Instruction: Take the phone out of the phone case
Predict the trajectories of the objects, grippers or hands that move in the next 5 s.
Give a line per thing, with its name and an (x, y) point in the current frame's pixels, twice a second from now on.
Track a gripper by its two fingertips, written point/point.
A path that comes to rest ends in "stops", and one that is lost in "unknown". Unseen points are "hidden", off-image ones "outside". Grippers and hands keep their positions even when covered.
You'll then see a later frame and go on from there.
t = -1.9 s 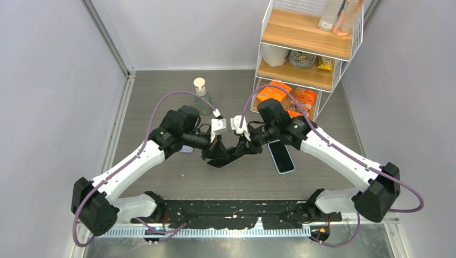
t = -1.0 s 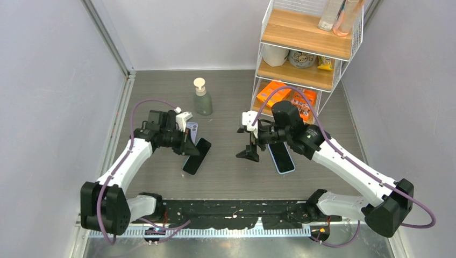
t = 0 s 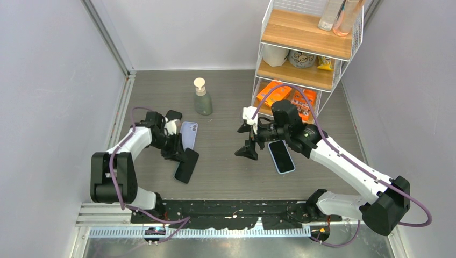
black phone: (187, 165) (189, 168) (189, 168) (189, 168) (188, 168) (187, 169) (183, 171) stops
robot's left gripper: (182, 160)/(187, 159) (177, 160)/(184, 158) (184, 142)/(197, 146) (198, 142)/(208, 153) (198, 148)/(205, 160) (197, 152)/(203, 163) (191, 157)/(196, 167) (188, 152)/(194, 165) (180, 133)/(193, 150) stops
robot's right gripper: (235, 154)/(237, 132) (236, 152)/(238, 130) (238, 151)/(241, 130) (247, 150)/(251, 128) (247, 150)/(251, 128) (247, 150)/(251, 128) (247, 150)/(251, 128) (247, 151)/(251, 128) (253, 147)/(262, 127) (273, 154)/(286, 140) (278, 161)/(291, 148)

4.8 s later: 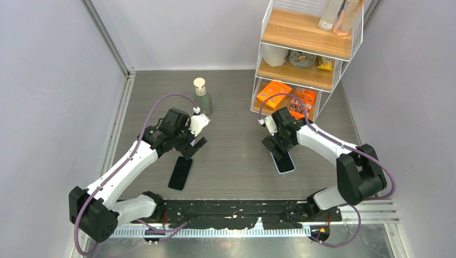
phone in light blue case: (281, 157) (279, 158) (277, 159) (276, 160) (275, 160) (276, 159) (276, 158) (271, 155) (265, 151) (252, 145) (246, 141)
robot's left gripper: (179, 134)/(194, 150) (180, 135)/(194, 151) (180, 136)/(194, 152) (180, 136)/(194, 152) (179, 136)/(194, 152) (179, 136)/(194, 152) (179, 136)/(194, 151) (183, 133)/(197, 148) (188, 131)/(202, 146) (210, 132)/(222, 140) (223, 131)/(233, 132)
robot's right gripper: (278, 156)/(291, 143) (277, 164)/(288, 151) (273, 167)/(283, 154) (270, 165)/(282, 154) (267, 164)/(280, 153) (267, 162)/(281, 150) (268, 161)/(280, 151) (267, 160)/(278, 150) (258, 154)/(268, 143) (245, 150)/(253, 136) (238, 145)/(246, 130)

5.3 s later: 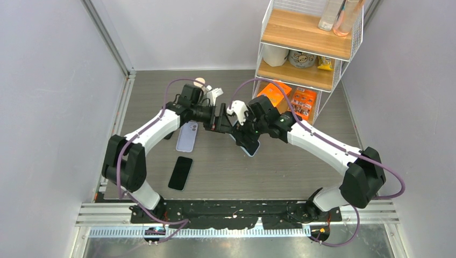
phone in light blue case: (244, 139) (244, 139) (244, 138) (230, 132) (210, 126) (198, 127) (206, 132) (213, 139) (215, 137) (216, 138) (219, 142)
robot's left gripper: (226, 132)/(235, 132) (235, 133)/(240, 132) (239, 134)/(240, 133) (222, 122)/(223, 122) (198, 121)/(199, 122) (190, 124)/(191, 126) (198, 131)/(198, 133) (205, 136)/(206, 139) (207, 133)/(208, 135) (205, 130)/(208, 144) (210, 133)/(213, 152)
robot's right gripper: (237, 143)/(246, 128) (237, 144)/(245, 129) (238, 143)/(246, 128) (238, 139)/(248, 120) (237, 128)/(248, 109) (235, 123)/(246, 102) (233, 132)/(235, 112) (228, 144)/(227, 126) (229, 147)/(228, 138) (233, 144)/(232, 142) (234, 150)/(234, 147)

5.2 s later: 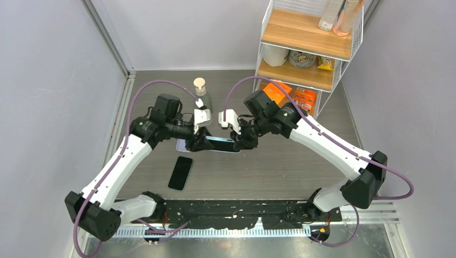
phone in light blue case: (220, 144) (221, 140) (220, 134) (222, 130) (227, 135) (229, 139) (228, 143) (227, 145) (227, 145) (225, 147) (222, 148)
robot's left gripper: (213, 139)/(214, 148) (214, 144)/(214, 147) (213, 136)/(213, 139) (216, 132)/(217, 134) (213, 126)/(216, 144) (221, 145)/(221, 151) (219, 150)/(220, 152) (219, 151)/(219, 154) (220, 152)/(220, 154) (218, 154)/(218, 156) (214, 152)/(215, 155)
robot's right gripper: (235, 149)/(235, 146) (238, 146)/(239, 132) (240, 134)/(240, 119) (233, 128)/(233, 126) (239, 132)/(239, 130) (236, 139)/(235, 137) (235, 144)/(235, 128) (233, 140)/(232, 129) (229, 138)/(229, 134) (228, 139)/(228, 137) (227, 142)/(226, 140)

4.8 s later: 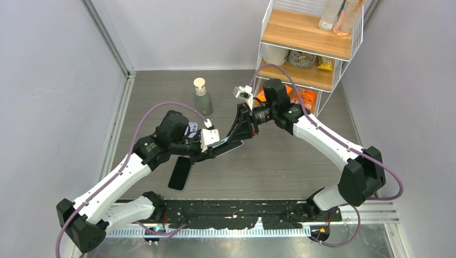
phone in light blue case: (222, 148) (221, 148) (221, 148) (219, 150) (220, 153) (215, 140) (222, 138) (223, 137) (222, 138) (224, 149) (226, 159)
robot's left gripper: (215, 153)/(216, 156) (213, 151)/(214, 155) (211, 151)/(212, 155) (209, 152)/(210, 155) (211, 154)/(211, 157) (207, 146)/(207, 149) (215, 146)/(216, 149) (217, 145)/(217, 149) (216, 146)/(217, 149) (217, 157)/(217, 160) (219, 164)/(219, 168)
robot's right gripper: (227, 141)/(226, 139) (227, 143)/(226, 141) (227, 145)/(226, 143) (225, 145)/(225, 143) (233, 143)/(234, 129) (244, 138)/(246, 118) (241, 142)/(240, 124) (239, 144)/(236, 128) (237, 139)/(237, 138) (240, 153)/(239, 151) (244, 165)/(243, 162)

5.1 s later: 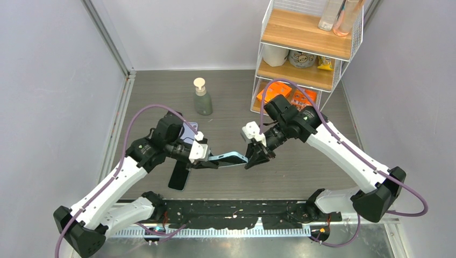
phone in light blue case: (227, 160) (226, 176) (224, 156) (227, 144) (227, 148) (228, 158) (229, 161) (228, 166) (227, 168) (224, 160) (226, 157)
robot's left gripper: (219, 164)/(219, 168) (218, 177)/(217, 180) (215, 160)/(215, 164) (220, 151)/(220, 154) (220, 155)/(220, 158) (221, 164)/(220, 167) (222, 167)/(221, 170) (222, 170)/(221, 173) (220, 173)/(219, 176) (218, 164)/(218, 167) (220, 163)/(220, 166)
robot's right gripper: (245, 166)/(243, 162) (240, 157)/(240, 156) (250, 158)/(247, 140) (240, 151)/(239, 145) (240, 153)/(239, 150) (243, 166)/(241, 162) (244, 170)/(242, 166) (245, 173)/(243, 170) (242, 165)/(241, 162) (249, 169)/(245, 156) (243, 161)/(240, 152)

